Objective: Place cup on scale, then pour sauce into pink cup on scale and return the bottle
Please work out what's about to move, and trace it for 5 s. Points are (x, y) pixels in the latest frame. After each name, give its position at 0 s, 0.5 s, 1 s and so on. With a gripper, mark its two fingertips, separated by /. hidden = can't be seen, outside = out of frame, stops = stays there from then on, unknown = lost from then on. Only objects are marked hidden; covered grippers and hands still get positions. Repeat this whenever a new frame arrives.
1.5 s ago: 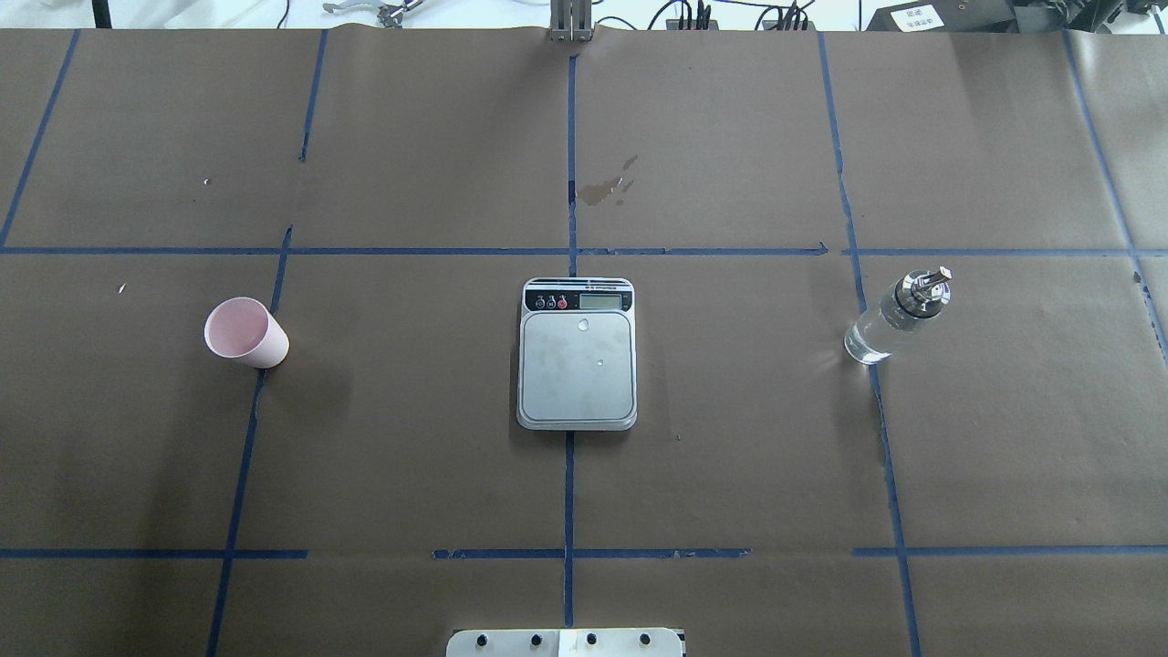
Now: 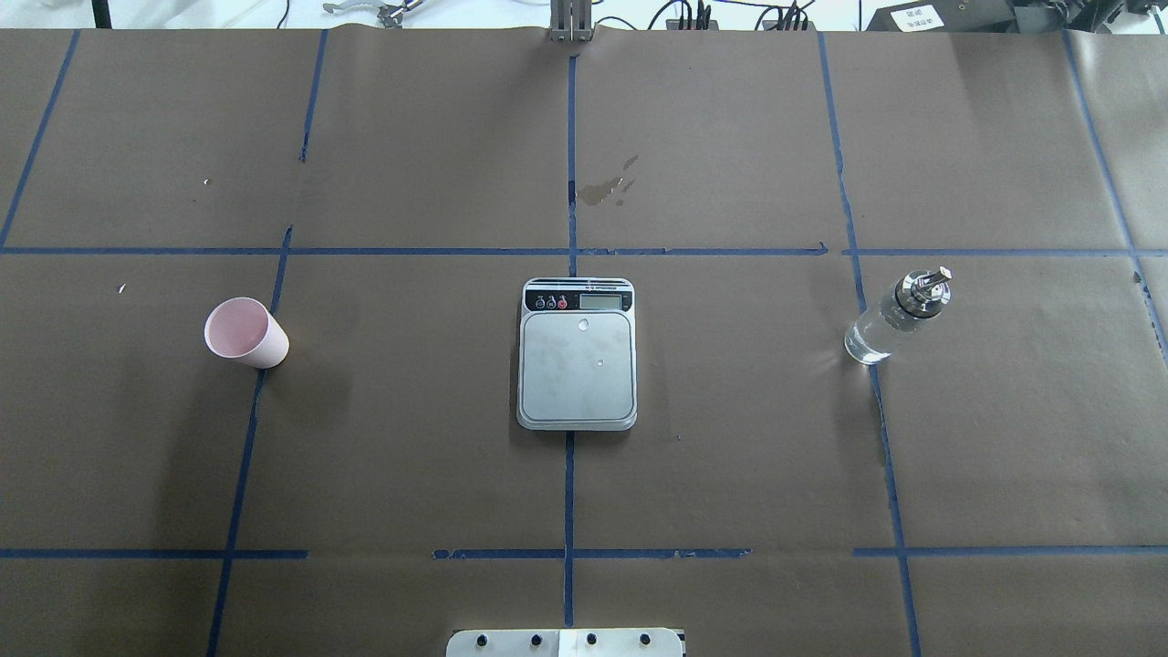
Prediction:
pink cup: (246, 332) (246, 332) (246, 332) (246, 332) (246, 332) (251, 332) (258, 330) (320, 297) (480, 283) (562, 305) (581, 317)
robot's left gripper: outside outside outside/(1, 193) (101, 251)/(162, 259) (190, 316)/(236, 313) (206, 325)/(233, 324) (225, 328)/(227, 328) (274, 289)/(276, 289) (449, 276)/(451, 276) (544, 302)/(546, 302) (552, 314)/(554, 314)

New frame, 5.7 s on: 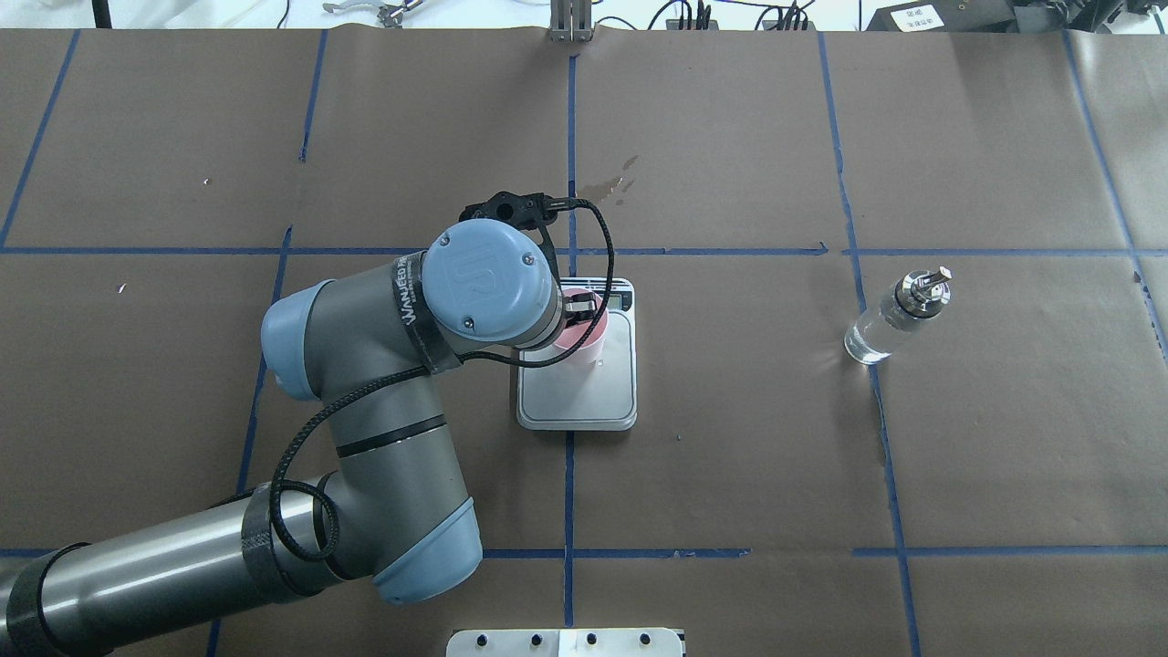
robot's left gripper: (546, 324)/(548, 324) (547, 327)/(549, 327) (541, 328)/(553, 326) (512, 328)/(563, 321) (418, 275)/(497, 277) (251, 163)/(332, 189) (48, 146)/(135, 167) outside outside stops
robot's right gripper: outside outside outside outside outside outside (1155, 271)/outside (1066, 320)/(1138, 323) (961, 380)/(1038, 382) (878, 419)/(952, 415) (862, 403)/(929, 395)

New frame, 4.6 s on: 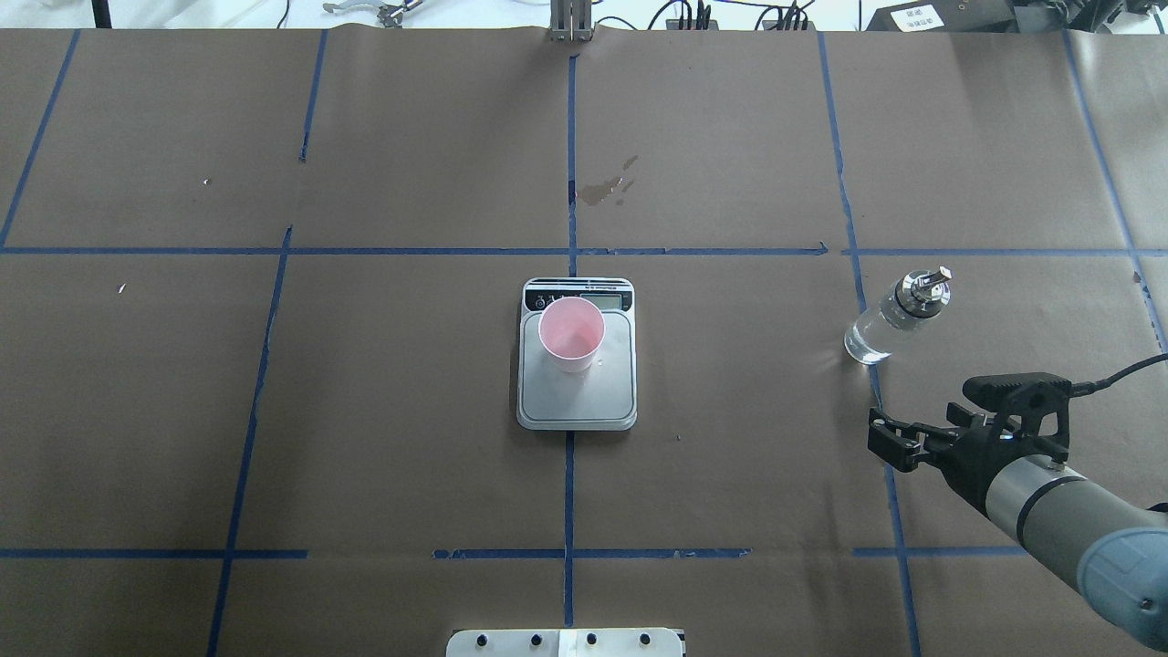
clear glass bottle with metal spout: (896, 318) (896, 318) (896, 318) (896, 318) (896, 318) (895, 316) (894, 313) (859, 283) (824, 253) (789, 237) (756, 253)
robot's right gripper: (872, 416)/(943, 411) (857, 399)/(925, 391) (859, 371)/(927, 362) (853, 341)/(922, 333) (853, 326)/(921, 318) (854, 319)/(919, 313) (859, 302)/(907, 298) (855, 278)/(906, 268) (811, 250)/(865, 236) (757, 222)/(814, 203) (733, 248)/(786, 225)

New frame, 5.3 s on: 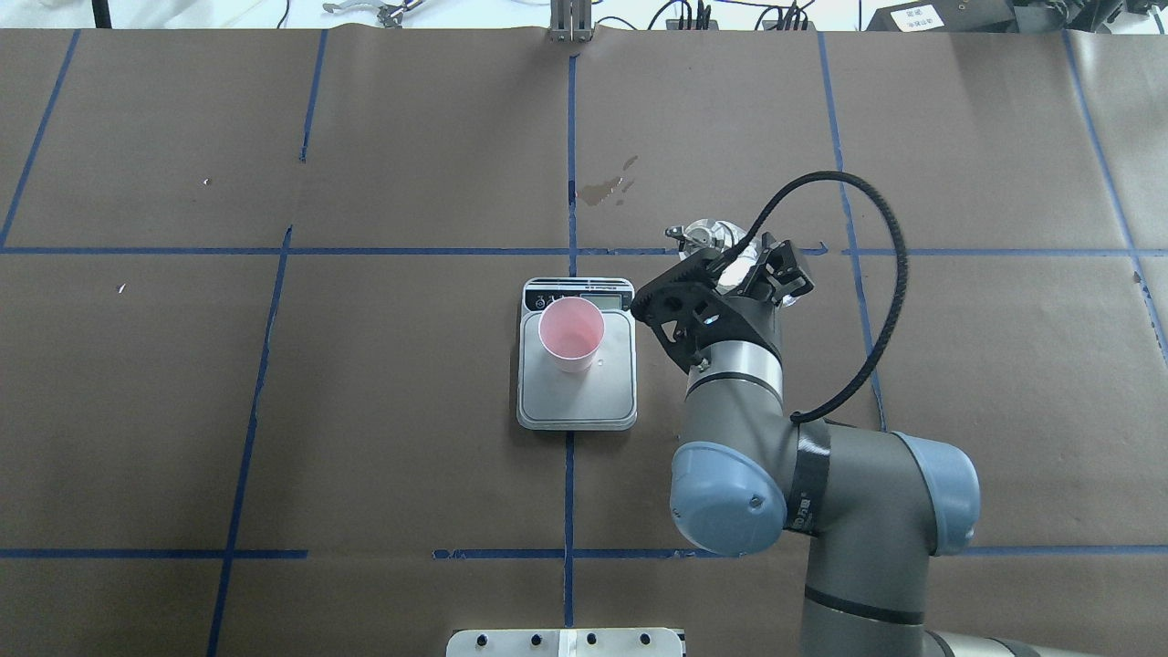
clear glass bottle with metal spout: (735, 263) (720, 279) (715, 274) (712, 263) (710, 254) (710, 248) stops
robot's right gripper: (718, 272)/(764, 243) (700, 289)/(734, 256) (702, 288)/(723, 251) (705, 272)/(713, 235) (706, 262)/(705, 226) (707, 261)/(704, 224) (707, 260)/(704, 224) (707, 260)/(704, 224) (708, 260)/(705, 223) (707, 259)/(705, 222) (704, 258)/(713, 217)

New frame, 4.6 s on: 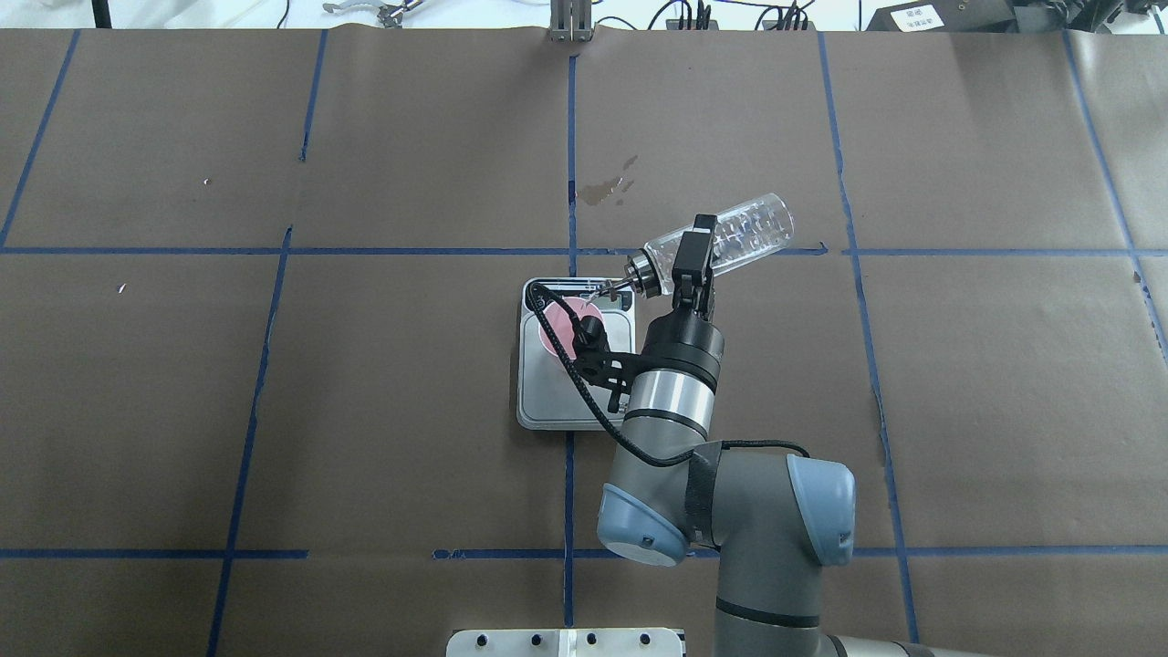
clear glass bottle with metal spout: (710, 245) (700, 246) (697, 248) (713, 256) (757, 270) (816, 297) (857, 302) (868, 311) (869, 325) stops
robot's right gripper: (706, 258)/(705, 221) (698, 260)/(714, 218) (679, 263)/(716, 222) (679, 273)/(732, 246) (729, 286)/(782, 269) (782, 301)/(833, 295) (828, 297)/(878, 297) (837, 312)/(887, 313) (834, 323)/(884, 324) stops

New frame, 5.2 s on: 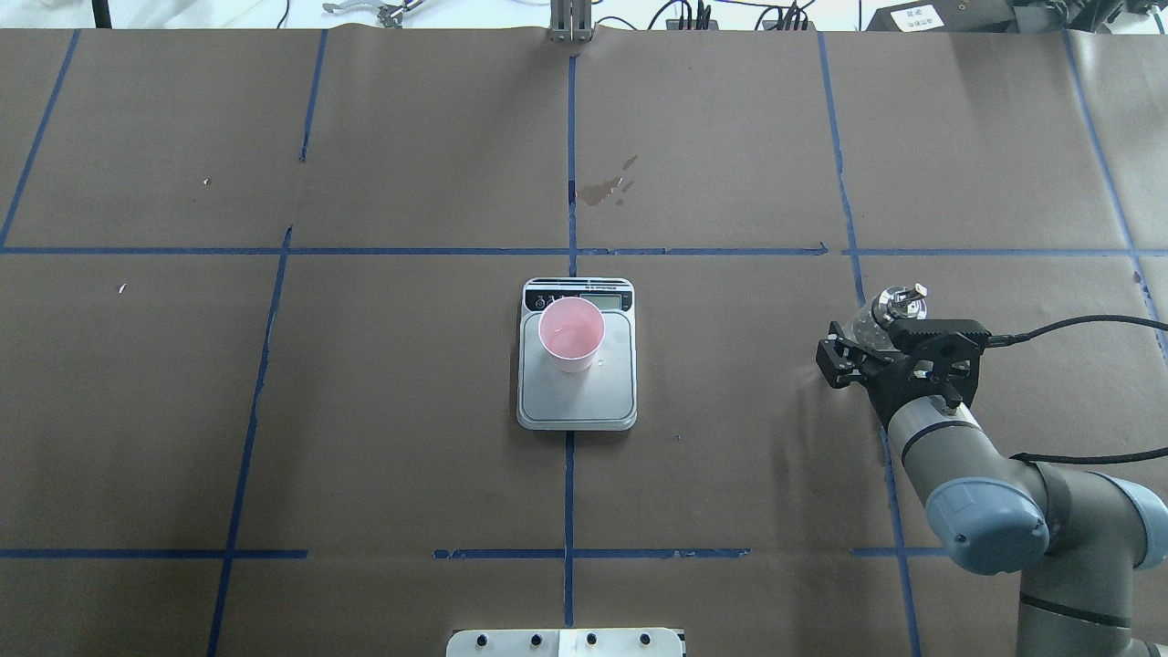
robot's right gripper: (836, 328)/(895, 328) (831, 331)/(902, 331) (835, 354)/(906, 351) (841, 390)/(911, 384) (892, 417)/(961, 404) (1008, 365)/(1072, 345) outside outside outside outside outside

